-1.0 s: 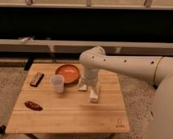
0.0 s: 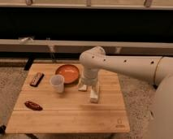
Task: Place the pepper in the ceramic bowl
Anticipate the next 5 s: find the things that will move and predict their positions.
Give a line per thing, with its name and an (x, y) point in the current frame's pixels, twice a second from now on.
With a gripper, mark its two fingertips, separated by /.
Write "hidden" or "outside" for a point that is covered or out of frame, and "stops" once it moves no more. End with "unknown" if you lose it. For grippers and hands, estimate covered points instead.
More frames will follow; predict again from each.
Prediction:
robot's right gripper: (96, 95)/(76, 91) (96, 95)/(76, 91) (96, 95)/(76, 91) (96, 95)/(76, 91) (80, 99)/(59, 99) (59, 110)/(35, 118) (39, 118)/(15, 135) (34, 112)/(12, 129) (36, 106)/(16, 121) (35, 106)/(16, 121) (37, 104)/(19, 118)

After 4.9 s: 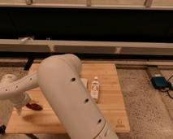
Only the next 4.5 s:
dark red pepper: (34, 106) (33, 106) (31, 109) (26, 101) (29, 87) (39, 77) (48, 69) (54, 66) (59, 65) (63, 66)
robot's right gripper: (37, 105)/(19, 118) (35, 106)/(21, 117) (30, 109)/(27, 111) (24, 103)/(22, 104) (28, 88)/(26, 89) (41, 76)/(39, 76) (48, 70)/(47, 70) (55, 66)/(54, 66) (61, 66)/(59, 65) (69, 67)/(57, 65)

